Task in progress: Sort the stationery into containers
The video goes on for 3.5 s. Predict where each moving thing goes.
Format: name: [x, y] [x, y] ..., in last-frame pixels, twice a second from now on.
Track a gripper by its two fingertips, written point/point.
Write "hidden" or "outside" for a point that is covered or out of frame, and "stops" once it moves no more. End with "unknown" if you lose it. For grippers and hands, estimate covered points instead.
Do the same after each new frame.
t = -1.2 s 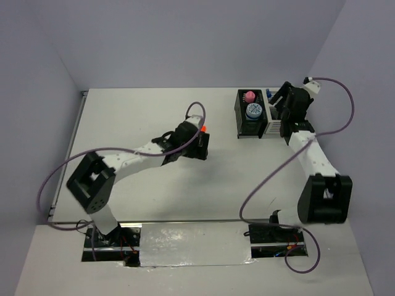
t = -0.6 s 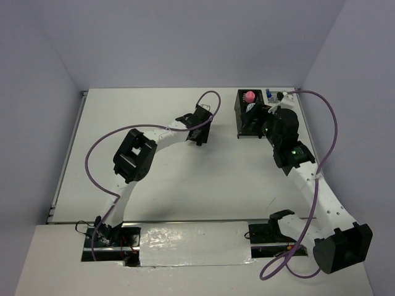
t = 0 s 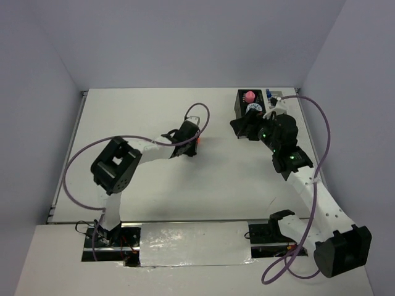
black highlighter with orange cap: [196, 147] [195, 161] [199, 152] [199, 146] hidden hidden hidden [281, 117]
robot's left gripper: [190, 150]/[195, 151] [192, 163]/[196, 164] [195, 156]/[200, 158] [171, 147]/[191, 149] [120, 163]/[143, 162] [125, 165]/[148, 166] [122, 164]/[144, 163] [96, 150]/[120, 141]
robot's right gripper: [231, 121]/[247, 124] [210, 138]/[224, 141] [195, 144]/[206, 146] [216, 118]/[219, 118] [296, 89]/[299, 92] [291, 94]/[295, 96] [278, 94]/[296, 104] [249, 120]/[274, 121]

